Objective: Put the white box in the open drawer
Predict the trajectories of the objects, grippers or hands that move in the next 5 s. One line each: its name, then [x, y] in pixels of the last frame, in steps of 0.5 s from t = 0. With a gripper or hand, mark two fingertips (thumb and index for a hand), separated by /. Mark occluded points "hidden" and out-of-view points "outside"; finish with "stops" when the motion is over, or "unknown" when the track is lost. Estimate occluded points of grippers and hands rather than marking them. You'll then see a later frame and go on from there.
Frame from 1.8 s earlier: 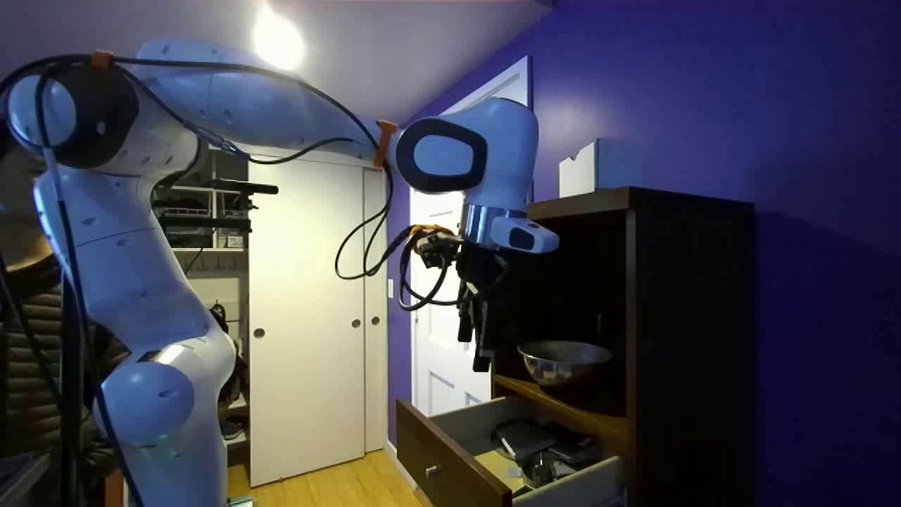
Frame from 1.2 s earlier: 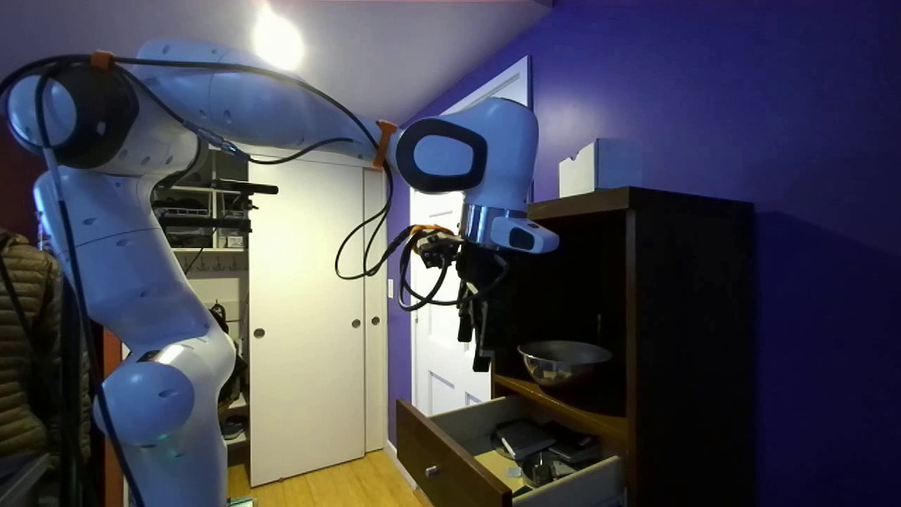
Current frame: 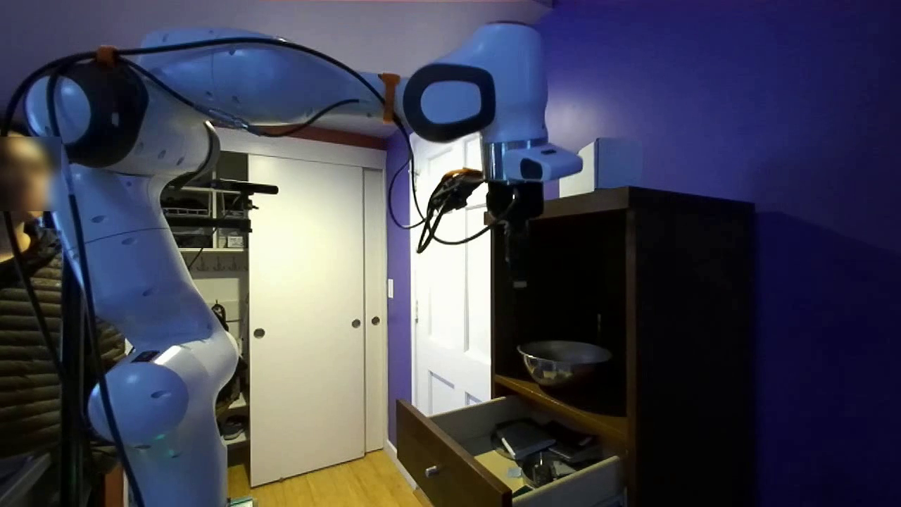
white cardboard box: [600, 168] [600, 168] [600, 168] [600, 168] [614, 164] [631, 161] [629, 161] [644, 155] [659, 164] [570, 263] [499, 339]
gripper: [521, 303]/[519, 279] [564, 208]/[569, 182] [593, 145]/[586, 115] [593, 151]/[572, 138] [633, 140]/[604, 145] [648, 139]/[633, 148] [640, 144]/[635, 146] [658, 137]/[654, 137] [683, 128]/[683, 126] [572, 247]/[576, 245] [479, 359]/[481, 357]

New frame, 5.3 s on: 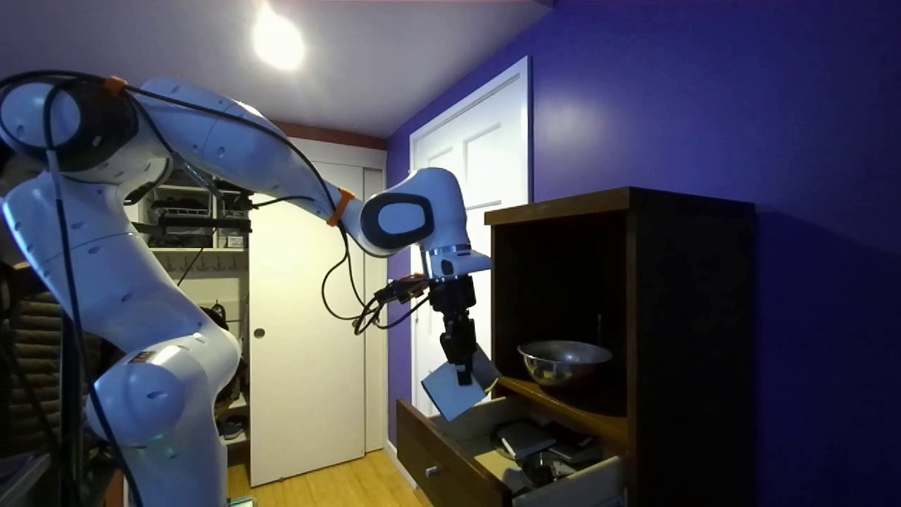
white cardboard box: [460, 382] [480, 379] [483, 394] [488, 399] [497, 405] [474, 404] [474, 407] [478, 413] [478, 420] [475, 426] [472, 433]
gripper: [467, 383]/[469, 380] [486, 382]/[487, 378] [487, 398]/[489, 394] [484, 396]/[487, 393] [482, 396]/[487, 394] [455, 394]/[460, 392] [454, 397]/[460, 395] [455, 401]/[461, 399] [456, 398]/[472, 393] [467, 381]/[501, 373] [497, 369]/[521, 353]

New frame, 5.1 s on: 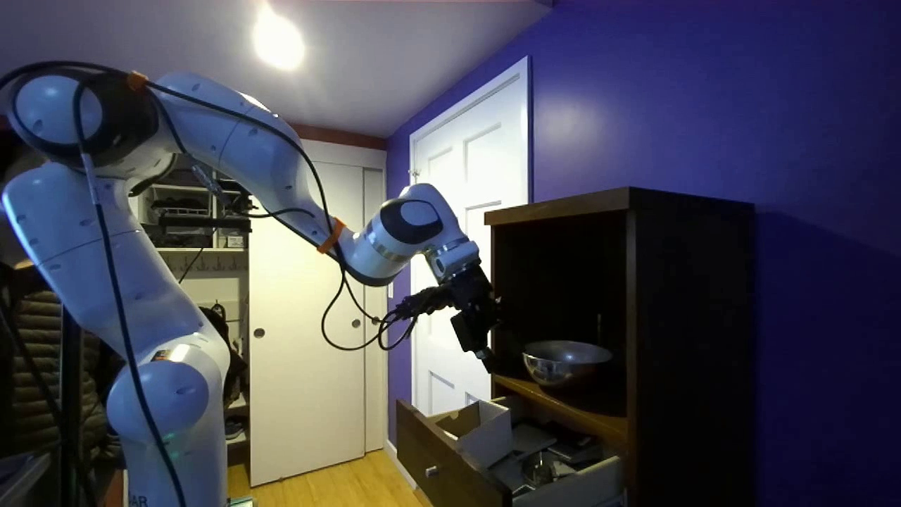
white cardboard box: [472, 434] [472, 434] [472, 434] [472, 434] [472, 434] [472, 437] [472, 437] [480, 438] [508, 429] [502, 428] [485, 429]
human hand: outside outside outside outside outside [8, 383]/[18, 403] [18, 407]/[17, 427] outside outside [28, 366]/[20, 392] [32, 370]/[24, 396]
gripper: [497, 369]/[521, 353] [492, 379]/[504, 360] [513, 384]/[504, 366] [516, 381]/[499, 365] [496, 398]/[467, 382] [484, 420]/[453, 402] [484, 433]/[466, 419] [493, 441]/[490, 439] [525, 429]/[524, 428] [528, 421]/[527, 420] [489, 433]/[488, 432]

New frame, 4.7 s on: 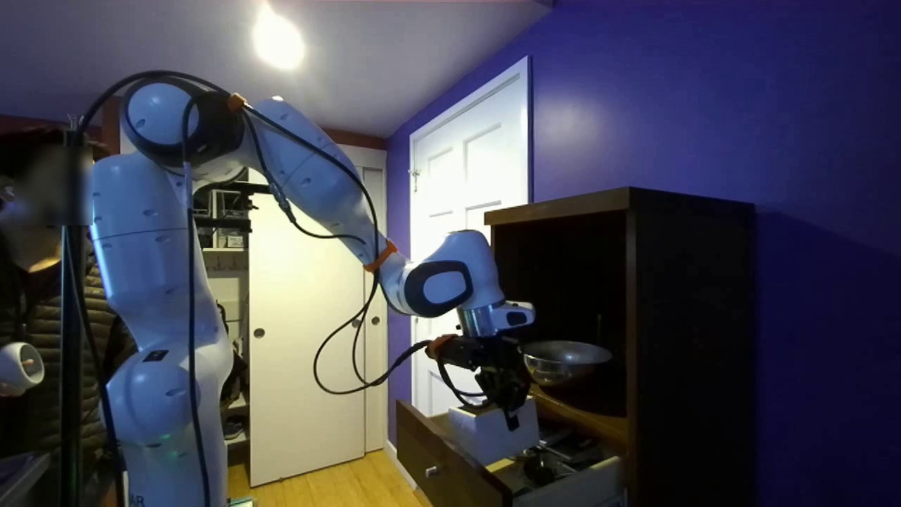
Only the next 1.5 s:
white cardboard box: [494, 430] [481, 428] [467, 427] [462, 430]
human hand: [28, 366]/[20, 392] [33, 373]/[26, 398] [39, 379]/[31, 404] [34, 390]/[27, 417]
gripper: [513, 427]/[512, 426] [486, 432]/[485, 431] [478, 432]/[477, 431] [471, 431]/[470, 430]

